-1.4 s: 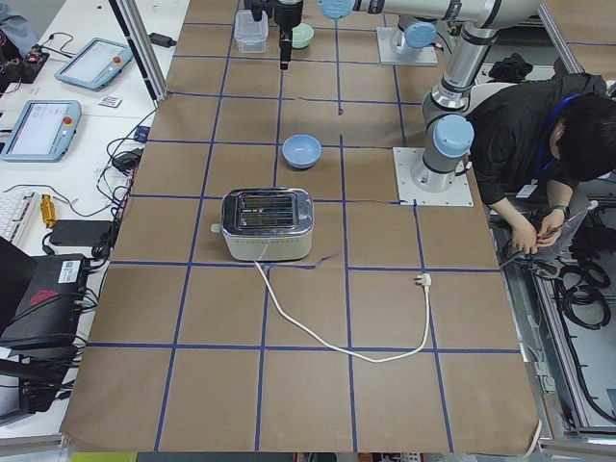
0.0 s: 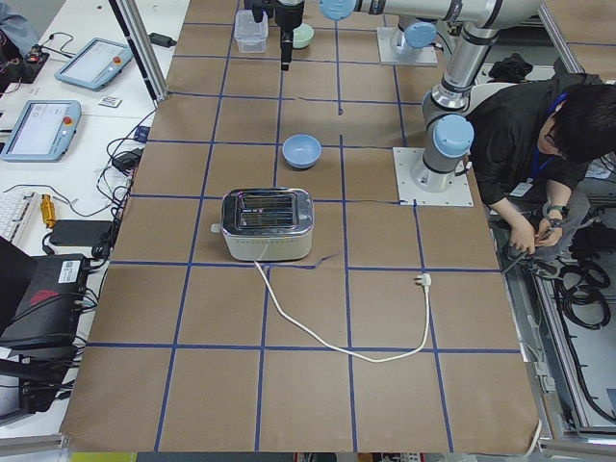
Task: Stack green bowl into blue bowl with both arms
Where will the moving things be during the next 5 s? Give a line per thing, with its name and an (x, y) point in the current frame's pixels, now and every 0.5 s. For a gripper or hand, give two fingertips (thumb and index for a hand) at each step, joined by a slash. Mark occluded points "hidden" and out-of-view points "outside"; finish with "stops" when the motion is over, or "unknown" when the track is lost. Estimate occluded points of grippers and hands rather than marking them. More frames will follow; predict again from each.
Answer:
blue bowl: (301, 151) (301, 151) (301, 151) (301, 151) (301, 151) (301, 151) (302, 150) (303, 144) (298, 115) (290, 82) (283, 83)
left gripper: (285, 70)/(286, 64) (286, 73)/(286, 67) (286, 76)/(287, 70) (288, 82)/(288, 75) (293, 121)/(293, 114) (299, 162)/(299, 154) (299, 172)/(299, 163) (300, 163)/(300, 158) (297, 132)/(297, 128) (293, 96)/(293, 92) (286, 97)/(286, 93)

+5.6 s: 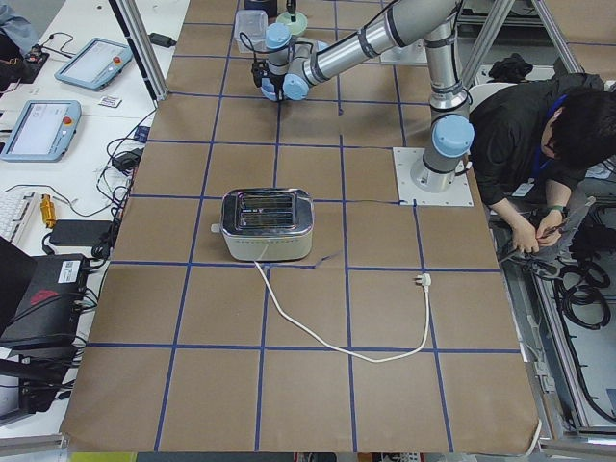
green bowl: (292, 24) (286, 20) (281, 23) (278, 44) (274, 64) (275, 72) (275, 79) stops
left gripper: (279, 101)/(279, 97) (274, 106)/(275, 100) (272, 105)/(273, 98) (277, 87)/(278, 80) (283, 69)/(283, 63) stops
right gripper: (293, 21)/(293, 17) (288, 16)/(288, 12) (283, 18)/(283, 14) (280, 38)/(280, 34) (277, 58)/(277, 54) (276, 61)/(276, 57) (275, 64)/(275, 58) (275, 64)/(275, 58) (277, 59)/(277, 53) (280, 55)/(280, 49) (281, 52)/(281, 46)
hand on the left: (537, 245)/(531, 252) (539, 246)/(532, 252) (540, 247)/(532, 253) (536, 248)/(529, 254) (532, 249)/(526, 256) (536, 243)/(530, 251) (541, 237)/(535, 245) (543, 229)/(538, 237) (541, 216)/(539, 225) (539, 203)/(540, 213) (539, 198)/(542, 208)
hand on the right: (538, 235)/(540, 243) (537, 234)/(541, 242) (537, 234)/(541, 242) (536, 235)/(539, 243) (535, 236)/(537, 244) (545, 234)/(548, 243) (555, 232)/(560, 241) (568, 230)/(573, 239) (586, 227)/(586, 236) (604, 225)/(599, 233) (611, 225)/(605, 233)

